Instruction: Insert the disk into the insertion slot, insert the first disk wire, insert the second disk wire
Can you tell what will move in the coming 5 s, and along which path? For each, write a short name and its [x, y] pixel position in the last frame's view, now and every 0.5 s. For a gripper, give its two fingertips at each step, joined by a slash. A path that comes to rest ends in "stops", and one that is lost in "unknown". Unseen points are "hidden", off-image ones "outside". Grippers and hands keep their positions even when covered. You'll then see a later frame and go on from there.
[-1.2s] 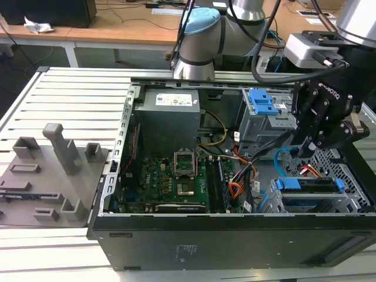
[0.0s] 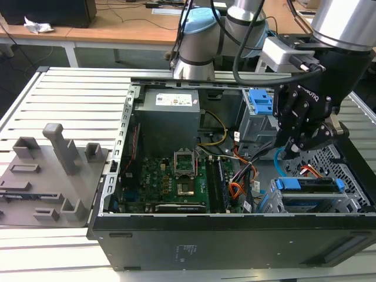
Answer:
gripper: [281, 144]/[289, 155] [280, 145]/[289, 156] [283, 144]/[292, 155] [287, 148]/[290, 151] [288, 148]/[290, 151] [288, 148]/[290, 151] [287, 148]/[289, 151] [286, 148]/[287, 150] [285, 148]/[287, 150] [286, 148]/[287, 151] [287, 151]/[288, 154]

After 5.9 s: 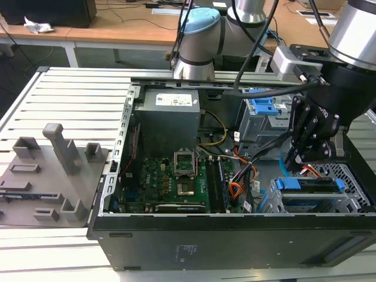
blue SATA cable: [287, 165] [289, 165] [291, 165] [294, 166] [296, 166] stops
gripper: [292, 163]/[294, 166] [299, 168]/[301, 171] [305, 170]/[306, 173] [308, 172]/[309, 175] [309, 175]/[311, 178] [310, 176]/[312, 179] stops

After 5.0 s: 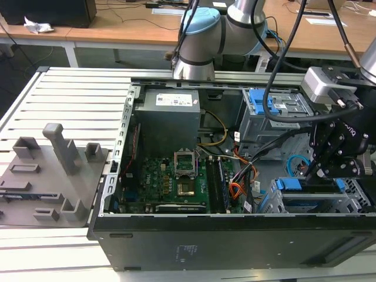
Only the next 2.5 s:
gripper: [312, 175]/[314, 178] [311, 176]/[313, 179] [310, 177]/[312, 180] [312, 172]/[315, 179] [318, 165]/[320, 168] [323, 159]/[323, 160]

